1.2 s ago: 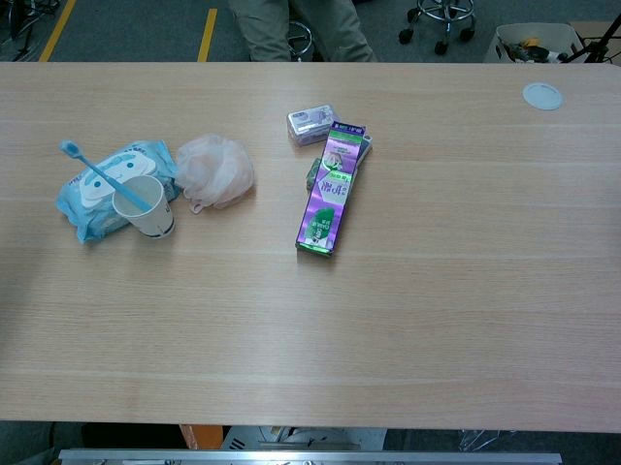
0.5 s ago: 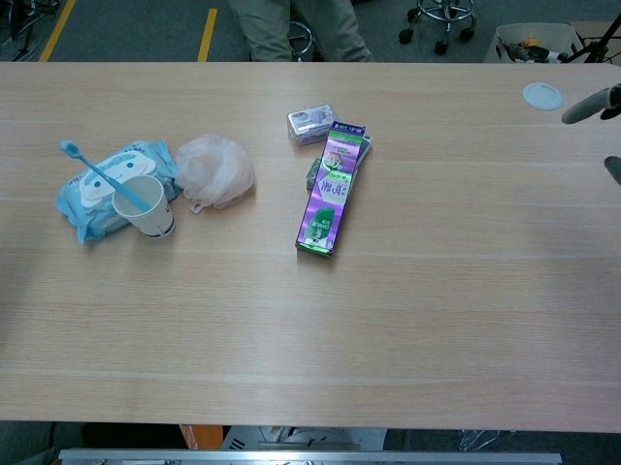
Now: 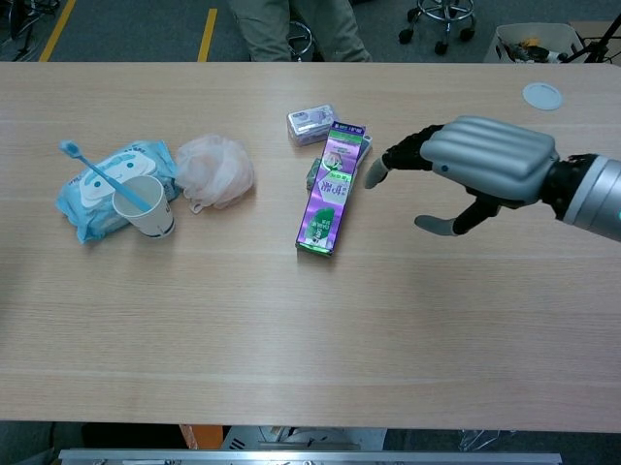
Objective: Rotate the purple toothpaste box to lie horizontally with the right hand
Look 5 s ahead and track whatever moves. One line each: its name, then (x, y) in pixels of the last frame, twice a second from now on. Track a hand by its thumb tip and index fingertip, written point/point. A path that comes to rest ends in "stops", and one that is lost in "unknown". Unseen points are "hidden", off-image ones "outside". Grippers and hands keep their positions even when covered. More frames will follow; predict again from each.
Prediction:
purple toothpaste box: (330, 189) (330, 189) (333, 189) (350, 186) (367, 181) (368, 181) (369, 182) (371, 179) (376, 159) (397, 168) (401, 164)
right robot hand: (417, 221)/(368, 185) (333, 247)/(284, 216) (309, 265)/(266, 239) (365, 269)/(324, 243) (428, 234)/(389, 195) (426, 205)/(391, 150) (414, 203)/(384, 154) (410, 192)/(384, 156) (420, 161)/(383, 127) (441, 159)/(396, 135) (443, 153)/(398, 132)

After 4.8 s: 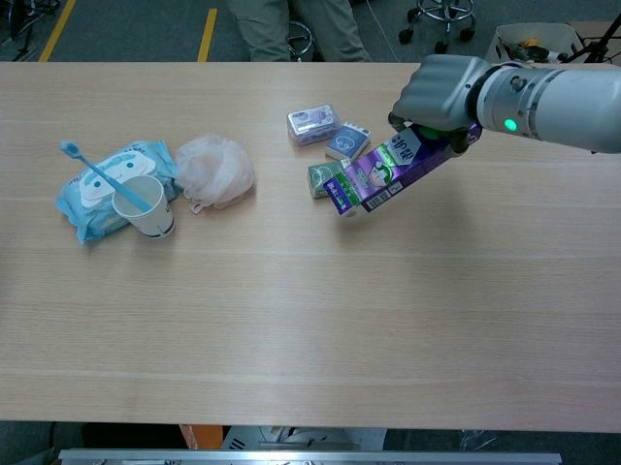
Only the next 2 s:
purple toothpaste box: (403, 163) (398, 165) (399, 195) (399, 206) (399, 207)
purple and white toothpaste tube: hidden (291, 254) (282, 260) stops
right robot hand: (445, 153)/(400, 132) (441, 152)/(396, 133) (457, 184)/(402, 142) (493, 181)/(448, 115) outside

